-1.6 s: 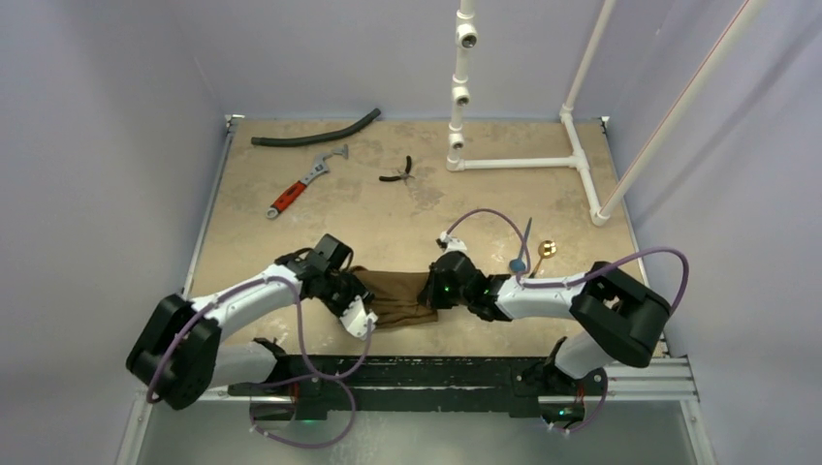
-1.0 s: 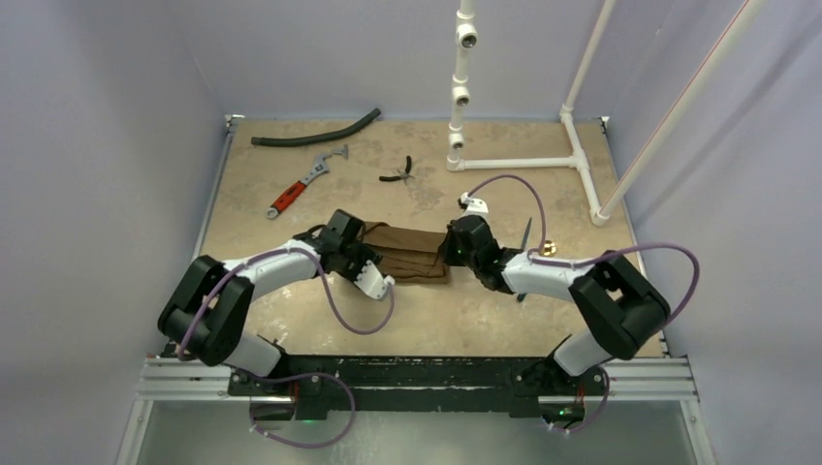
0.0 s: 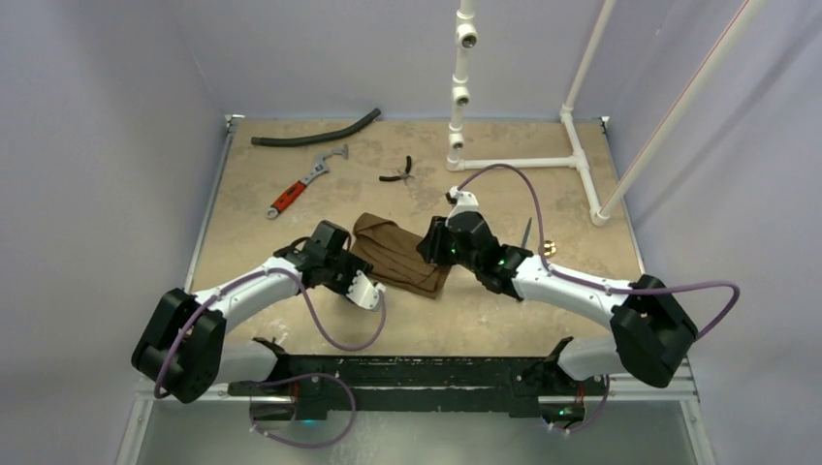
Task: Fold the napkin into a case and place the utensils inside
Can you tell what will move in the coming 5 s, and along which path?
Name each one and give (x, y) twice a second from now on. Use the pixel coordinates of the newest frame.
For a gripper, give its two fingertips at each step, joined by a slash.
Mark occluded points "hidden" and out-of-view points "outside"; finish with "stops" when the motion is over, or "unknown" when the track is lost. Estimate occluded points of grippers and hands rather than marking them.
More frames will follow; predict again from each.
robot's left gripper: (357, 264)/(350, 278) (385, 274)/(377, 288) (396, 275)/(389, 288) (401, 277)/(397, 286) (405, 278)/(401, 286) (403, 278)/(400, 285) (398, 257)/(387, 290) (345, 247)/(339, 284) (349, 246)/(341, 282) (361, 238)/(350, 265) (367, 240)/(361, 254)
robot's right gripper: (419, 247)/(430, 246) (436, 265)/(450, 267) (440, 265)/(444, 266) (441, 264)/(441, 264) (432, 280)/(432, 280) (426, 280)/(433, 279) (413, 275)/(416, 275) (380, 241)/(380, 241) (381, 250)/(381, 250) stops

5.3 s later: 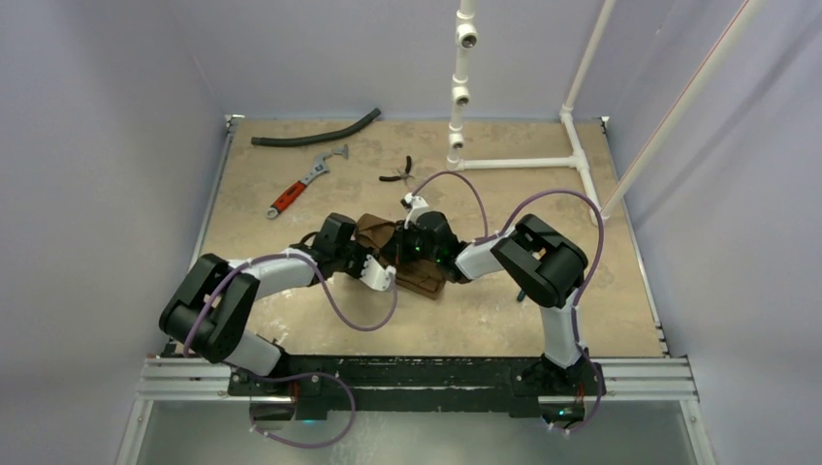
brown cloth napkin: (403, 257) (403, 258) (402, 261) (400, 266) (400, 269) (401, 270) (402, 272) (403, 277) stops
robot's left gripper: (364, 251)/(363, 253) (364, 258)/(363, 261) (364, 262)/(363, 265) (363, 269)/(362, 271) (362, 274)/(361, 276) (360, 275)/(359, 278) (362, 277)/(360, 280) (364, 285)/(363, 288) (355, 289)/(354, 291) (368, 255)/(360, 289) (365, 267)/(356, 305)
robot's right gripper: (381, 251)/(381, 251) (383, 253)/(390, 250) (404, 262)/(426, 241) (402, 280)/(420, 248) (379, 299)/(392, 264) (368, 293)/(382, 260) (376, 300)/(391, 268) (368, 300)/(379, 269) (369, 290)/(373, 281) (373, 296)/(373, 296) (374, 295)/(374, 295)

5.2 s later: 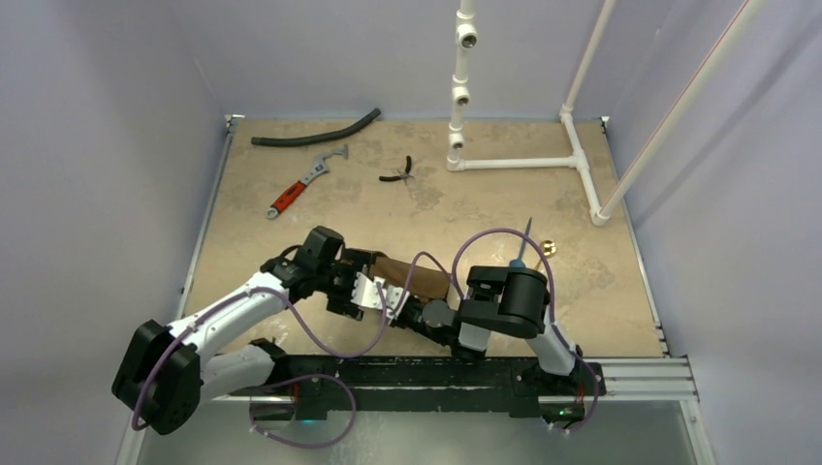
robot's left gripper: (368, 265)/(359, 302) (373, 276)/(368, 292) (373, 272)/(363, 302) (377, 276)/(372, 292) (374, 275)/(364, 302) (375, 278)/(370, 294) (373, 284)/(373, 287) (366, 261)/(359, 297) (357, 269)/(348, 307) (368, 270)/(358, 302) (368, 288)/(365, 296)

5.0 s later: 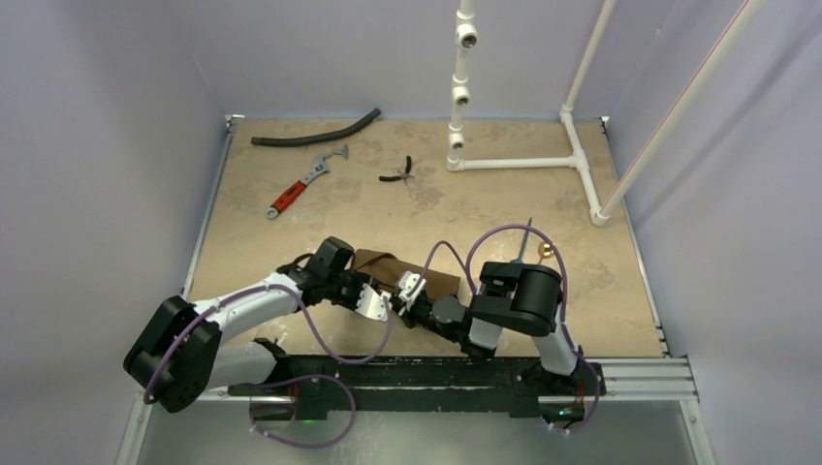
robot's left gripper: (367, 289)/(365, 295) (368, 289)/(367, 291) (365, 291)/(365, 293) (365, 291)/(365, 293) (364, 285)/(362, 300) (348, 253)/(351, 292) (358, 232)/(369, 263) (374, 248)/(377, 265) (373, 250)/(375, 266) (371, 257)/(371, 262) (369, 261)/(370, 262)
robot's right gripper: (383, 298)/(383, 298) (380, 305)/(384, 299) (369, 307)/(375, 295) (369, 300)/(375, 289) (367, 291)/(367, 291) (370, 299)/(370, 299) (372, 301)/(372, 301) (373, 300)/(373, 300) (373, 300)/(373, 300) (373, 301)/(373, 301) (382, 292)/(382, 292)

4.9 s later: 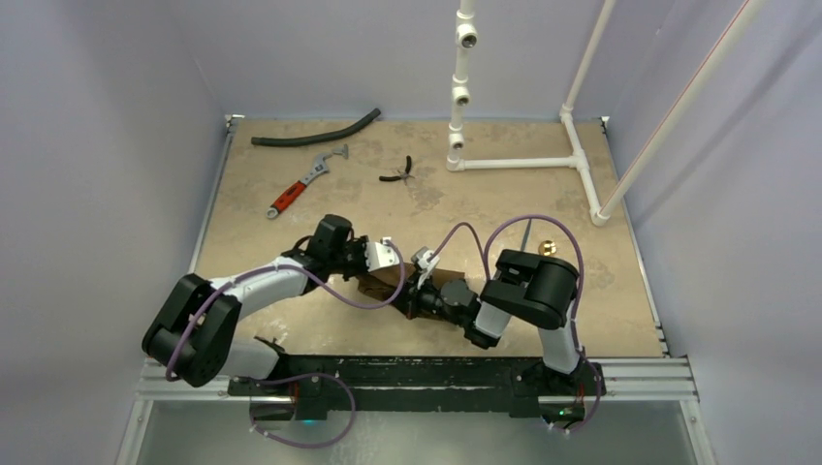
brown cloth napkin: (410, 285) (413, 289) (414, 291) (415, 299) (416, 300) (416, 301) (416, 303) (413, 299) stops
robot's left gripper: (370, 259)/(370, 261) (369, 266)/(369, 267) (369, 264)/(369, 266) (372, 279)/(373, 281) (371, 284)/(371, 286) (370, 283)/(370, 285) (369, 288)/(369, 289) (369, 282)/(370, 283) (371, 270)/(371, 271) (373, 264)/(374, 268) (373, 265)/(377, 285)
robot's right gripper: (382, 293)/(382, 293) (384, 282)/(384, 282) (372, 264)/(372, 264) (373, 288)/(373, 288) (385, 309)/(385, 309) (388, 312)/(388, 312) (390, 298)/(390, 298) (388, 291)/(388, 291) (384, 288)/(384, 288) stops

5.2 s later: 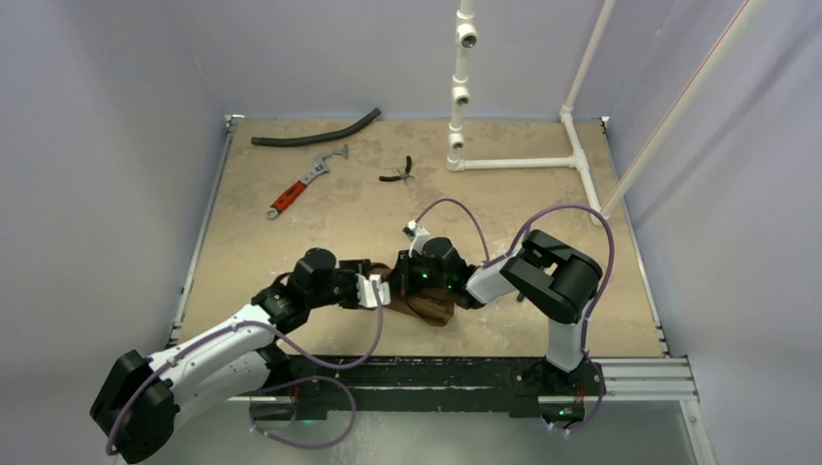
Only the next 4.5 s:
robot's left gripper: (372, 267)/(375, 289) (369, 267)/(371, 289) (374, 260)/(379, 280) (373, 255)/(378, 275) (366, 256)/(370, 275) (368, 267)/(368, 269) (366, 260)/(367, 262) (365, 269)/(365, 270) stops

